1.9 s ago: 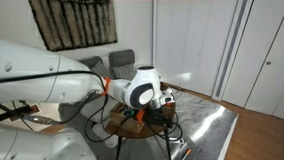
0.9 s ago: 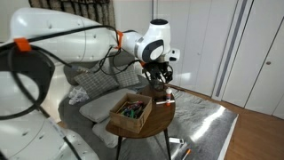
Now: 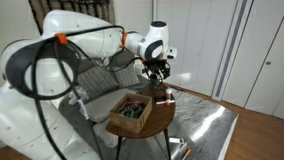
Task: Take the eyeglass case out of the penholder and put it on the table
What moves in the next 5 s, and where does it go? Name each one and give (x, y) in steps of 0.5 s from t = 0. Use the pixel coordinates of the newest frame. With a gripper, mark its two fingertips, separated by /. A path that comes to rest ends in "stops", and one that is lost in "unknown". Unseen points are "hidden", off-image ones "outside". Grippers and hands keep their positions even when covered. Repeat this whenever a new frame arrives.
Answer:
black eyeglass case: (154, 81) (154, 81) (154, 81) (154, 81) (154, 81) (154, 81) (154, 81) (154, 81) (155, 75) (153, 66) (151, 69)
gripper: (165, 79)/(157, 71) (157, 72)/(151, 66) (157, 76)/(152, 70) (156, 78)/(153, 71) (152, 77)/(152, 71) (153, 78)/(153, 72) (153, 77)/(153, 71) (153, 78)/(153, 74) (155, 75)/(154, 72) (154, 59)/(153, 56) (151, 67)/(151, 64)

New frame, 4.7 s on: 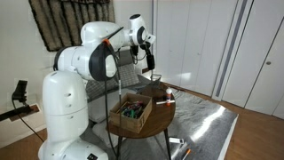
black eyeglass case: (151, 62) (151, 76) (151, 88) (156, 91) (161, 95) (164, 98) (162, 100) (161, 102) (160, 103) (160, 105) (160, 108)
gripper: (151, 59)/(150, 57) (151, 72)/(150, 70) (151, 81)/(152, 81) (153, 90)/(154, 90) (163, 90)/(163, 91) (160, 90)/(159, 91) (159, 92)/(158, 94) (159, 93)/(159, 95) (160, 96)/(159, 97) stops

